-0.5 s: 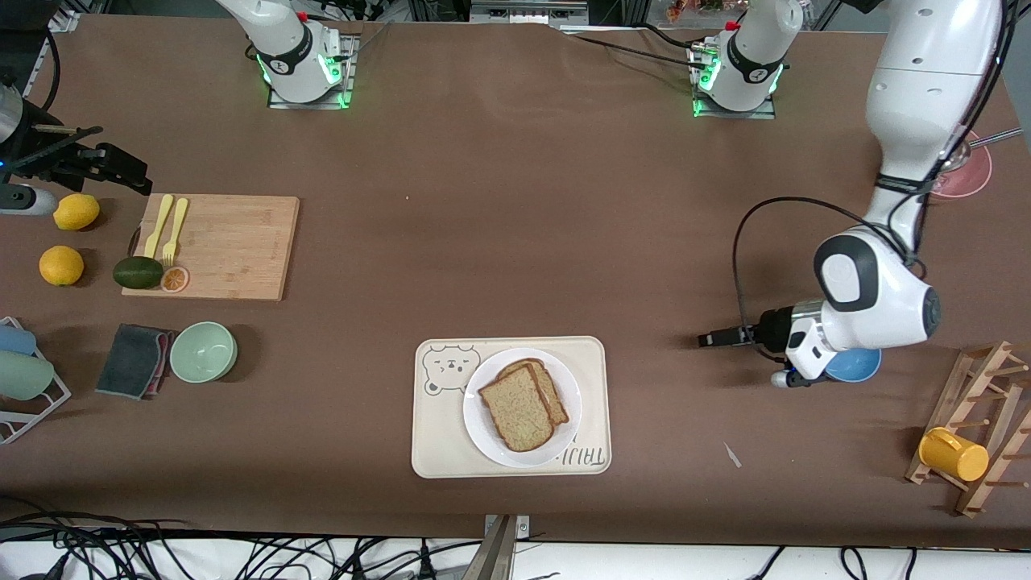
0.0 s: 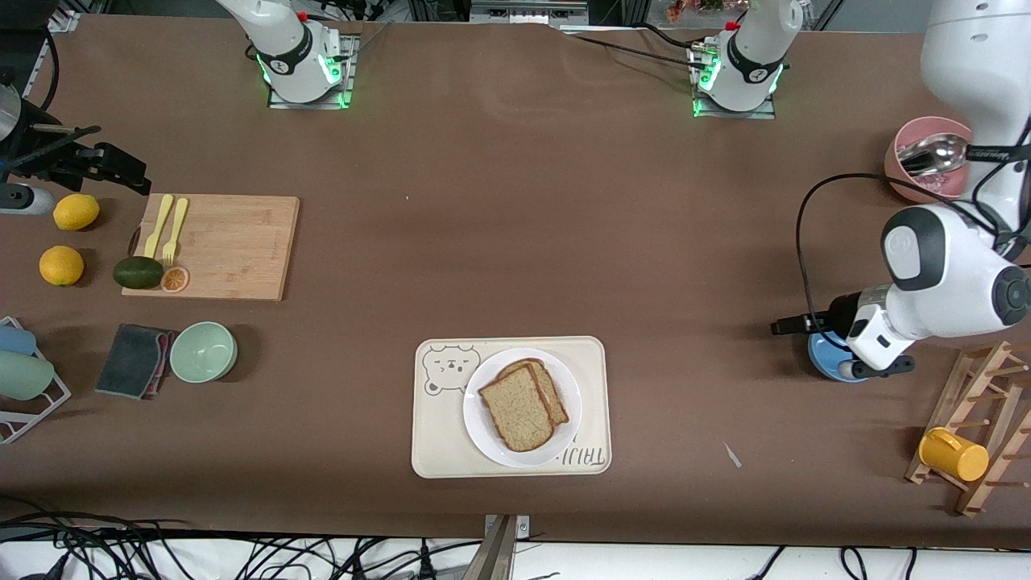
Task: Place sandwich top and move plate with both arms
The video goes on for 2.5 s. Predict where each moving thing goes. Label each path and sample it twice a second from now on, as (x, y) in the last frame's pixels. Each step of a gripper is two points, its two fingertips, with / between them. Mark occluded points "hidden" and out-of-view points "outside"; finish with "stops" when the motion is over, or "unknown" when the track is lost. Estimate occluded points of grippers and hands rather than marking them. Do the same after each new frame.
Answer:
robot's left gripper: (774, 328)/(812, 324) (838, 316)/(888, 305) (906, 285)/(964, 272) (930, 277)/(991, 262) (931, 252)/(994, 237) (916, 246)/(979, 231)

